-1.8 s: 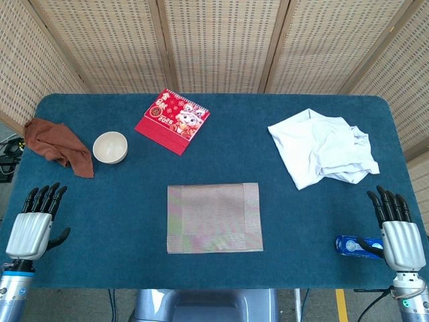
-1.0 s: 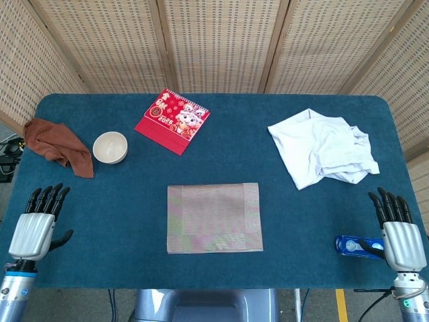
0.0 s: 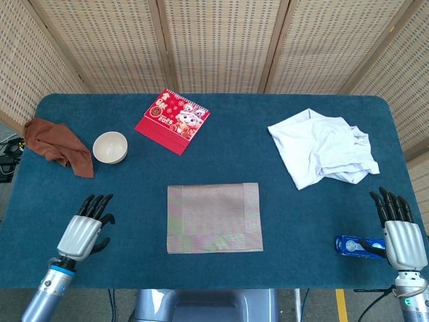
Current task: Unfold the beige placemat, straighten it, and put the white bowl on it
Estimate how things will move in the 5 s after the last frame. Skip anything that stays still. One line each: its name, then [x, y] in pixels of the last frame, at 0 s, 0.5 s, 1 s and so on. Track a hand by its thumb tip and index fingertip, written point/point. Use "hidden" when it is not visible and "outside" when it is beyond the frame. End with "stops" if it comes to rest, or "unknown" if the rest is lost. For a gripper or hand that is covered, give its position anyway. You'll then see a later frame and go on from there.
left hand: [109, 240]/[113, 222] [138, 247]/[145, 235] [153, 252]/[160, 242] [161, 252]/[168, 244] [166, 252]/[172, 245] [170, 252]/[176, 245] [172, 250]/[176, 244] [171, 248]/[175, 243] [170, 239]/[173, 234] [172, 215]/[176, 209] [175, 183]/[179, 176]
right hand: [360, 240]/[371, 193] [362, 239]/[373, 192] [363, 239]/[375, 191] [362, 239]/[374, 191] [362, 240]/[374, 191] [361, 240]/[373, 192] [360, 240]/[372, 192] [359, 240]/[372, 192] [362, 240]/[374, 191] [367, 237]/[379, 189] [371, 234]/[387, 187]

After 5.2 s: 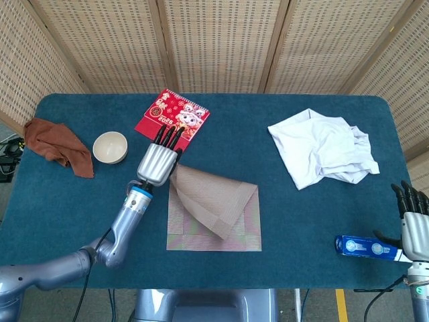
beige placemat: [212, 211] [211, 208] [210, 205] [210, 203] [211, 185] stops
left hand: [174, 168]/[178, 160] [168, 158]/[172, 149] [166, 151]/[169, 143] [165, 149]/[168, 138] [163, 148]/[164, 123] [151, 158]/[157, 123] [114, 187]/[117, 145] [77, 220]/[72, 174] [64, 228]/[54, 180] [62, 227]/[51, 180] [57, 226]/[44, 178]
right hand: [375, 231]/[392, 185] [375, 231]/[393, 185] [375, 231]/[392, 185] [376, 231]/[393, 184] [375, 231]/[393, 185] [373, 232]/[390, 186] [368, 237]/[381, 188] [355, 241]/[362, 194] [326, 244]/[324, 203] [293, 248]/[285, 215] [270, 257]/[262, 223]

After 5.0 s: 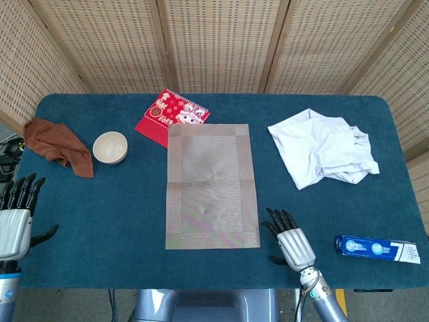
beige placemat: [211, 187] [211, 187] [211, 187] [211, 186] [210, 184] [212, 186] [215, 190] [217, 193] [221, 195] [241, 198] [261, 197]
left hand: [58, 226]/[45, 178] [48, 228]/[35, 178] [46, 229]/[31, 179] [46, 229]/[31, 179] [47, 229]/[32, 178] [48, 229]/[32, 179] [49, 229]/[34, 179] stops
right hand: [270, 257]/[262, 223] [267, 253]/[261, 218] [260, 253]/[253, 220] [255, 247]/[248, 219] [253, 239]/[248, 218] [256, 239]/[252, 220] [267, 243]/[262, 227] [269, 247]/[263, 232] [276, 241]/[271, 227] [305, 227]/[302, 212] [329, 210]/[326, 195]

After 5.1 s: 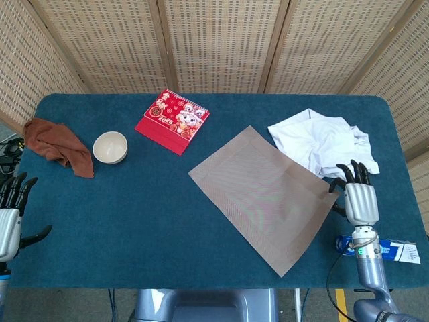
beige placemat: [265, 197] [269, 192] [288, 184] stops
left hand: [51, 227]/[36, 178] [52, 226]/[38, 178] [53, 224]/[40, 176] [57, 225]/[46, 178] [66, 224]/[59, 177] [96, 210]/[99, 167] [137, 191]/[152, 158] [176, 192]/[195, 166] [191, 191]/[208, 167] [208, 187]/[223, 166] [217, 184]/[228, 168]
right hand: [333, 207]/[330, 191] [332, 191]/[330, 176] [354, 176]/[351, 161] [362, 185]/[377, 146] [375, 206]/[401, 163] [381, 208]/[410, 164] [385, 204]/[417, 161] [391, 202]/[426, 160] [394, 200]/[428, 160] [398, 200]/[428, 160] [401, 199]/[428, 160]

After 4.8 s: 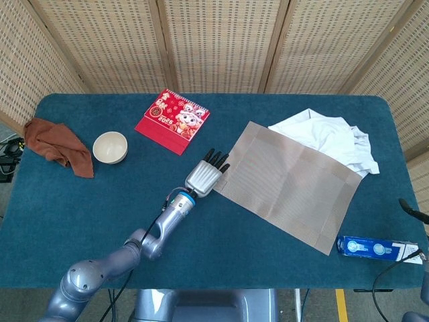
beige placemat: [287, 187] [287, 187] [281, 188] [265, 189] [246, 193] [229, 202] [218, 210] [216, 214] [214, 217] stops
left hand: [216, 185]/[229, 166] [219, 183]/[228, 171] [214, 183]/[221, 173] [200, 184]/[206, 173] [182, 191]/[189, 181] [167, 208]/[173, 198] [157, 222]/[163, 212] [156, 234]/[162, 225] [152, 241]/[163, 223] [133, 236]/[147, 201] [102, 208]/[107, 174]
right hand: [400, 199]/[428, 160] [402, 199]/[428, 160] [401, 199]/[428, 160] [397, 200]/[428, 160] [391, 201]/[427, 160] [387, 203]/[424, 160] [385, 204]/[421, 161] [383, 206]/[419, 162] [380, 207]/[414, 163] [373, 210]/[402, 166] [366, 214]/[391, 169]

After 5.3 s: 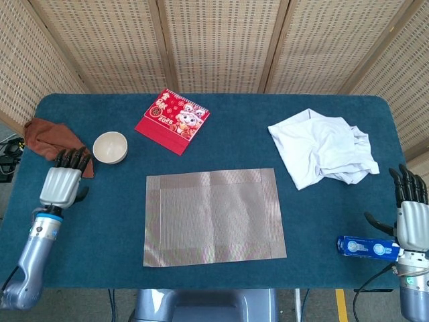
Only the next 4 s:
white bowl: [110, 148] [110, 148] [110, 148] [110, 149] [118, 150] [151, 172] [187, 199] [204, 207] [210, 209]
left hand: [88, 187]/[90, 156] [92, 169]/[94, 146] [104, 169]/[106, 155] [108, 169]/[109, 161] [115, 173]/[117, 164] [144, 194]/[147, 186] [178, 218]/[181, 212] [192, 224]/[197, 215] [192, 217]/[210, 189]
right hand: [365, 214]/[390, 169] [370, 211]/[396, 167] [372, 210]/[400, 166] [372, 210]/[399, 167] [368, 211]/[395, 168] [370, 210]/[398, 167] [373, 209]/[404, 166] [377, 209]/[409, 164] [376, 209]/[409, 165]

